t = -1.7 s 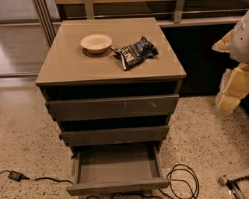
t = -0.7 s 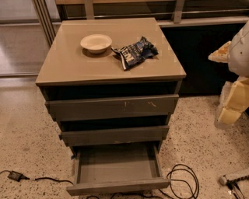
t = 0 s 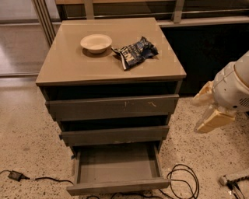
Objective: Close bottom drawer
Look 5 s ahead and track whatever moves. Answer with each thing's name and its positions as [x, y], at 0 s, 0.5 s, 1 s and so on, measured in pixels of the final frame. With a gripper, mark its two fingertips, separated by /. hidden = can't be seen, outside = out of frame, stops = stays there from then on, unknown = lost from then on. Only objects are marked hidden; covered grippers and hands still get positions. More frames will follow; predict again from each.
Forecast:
robot gripper with yellow fingers: [192, 103]/[197, 131] [182, 118]/[185, 129] [178, 125]/[180, 129] [176, 129]/[178, 133] [169, 138]/[172, 143] [167, 152]/[168, 156] [163, 159]/[165, 163] [160, 164]/[162, 168] [159, 165]/[161, 169] [153, 169]/[155, 173] [148, 174]/[149, 178]

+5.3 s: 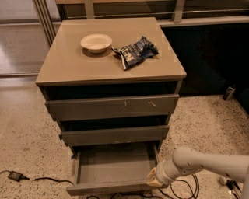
gray wooden drawer: [118, 169] [118, 169] [118, 169] [118, 169] [118, 169] [118, 169] [118, 169] [118, 169] [118, 169] [118, 166] [117, 154]
robot gripper with yellow fingers: [146, 180]/[147, 183] [145, 183]/[146, 186] [143, 185]/[144, 188] [142, 188]/[143, 191] [143, 190]/[144, 194] [142, 190]/[144, 193] [142, 188]/[143, 191] [142, 187]/[143, 190] [142, 187]/[143, 190] [143, 181]/[143, 197] [139, 170]/[139, 186]

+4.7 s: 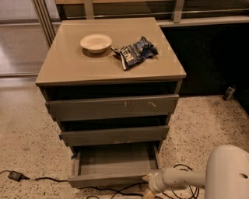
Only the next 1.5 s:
gray wooden drawer: [118, 163] [117, 150] [116, 145] [116, 145]
robot gripper with yellow fingers: [143, 178]/[143, 197] [137, 166]/[137, 180] [132, 162]/[133, 165] [133, 162]/[133, 165]

